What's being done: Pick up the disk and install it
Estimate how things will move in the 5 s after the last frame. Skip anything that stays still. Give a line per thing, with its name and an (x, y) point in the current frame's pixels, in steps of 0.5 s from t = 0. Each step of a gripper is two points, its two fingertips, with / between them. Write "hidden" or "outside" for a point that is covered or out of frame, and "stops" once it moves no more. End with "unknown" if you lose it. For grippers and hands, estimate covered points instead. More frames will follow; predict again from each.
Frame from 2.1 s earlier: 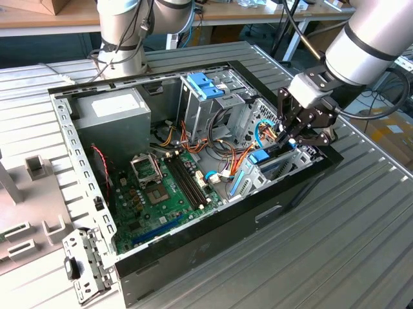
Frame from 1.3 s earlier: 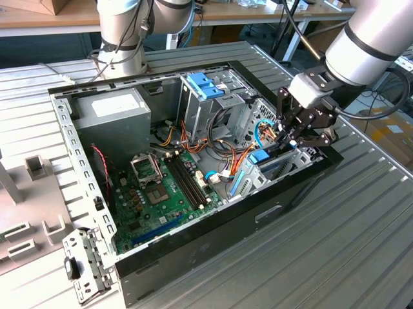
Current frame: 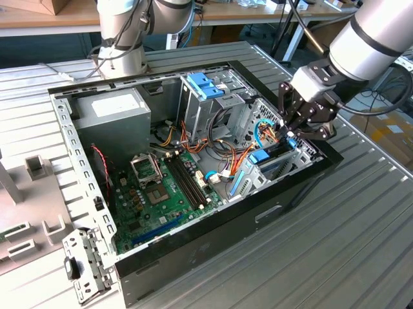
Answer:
black two-finger gripper: (276, 136)/(279, 138) (277, 135)/(280, 138) (277, 134)/(280, 137) (278, 134)/(281, 137) (278, 136)/(281, 139) (277, 137)/(281, 140) (278, 136)/(281, 139) (280, 134)/(283, 137) (282, 133)/(285, 135) (285, 130)/(288, 132) (286, 129)/(290, 131)

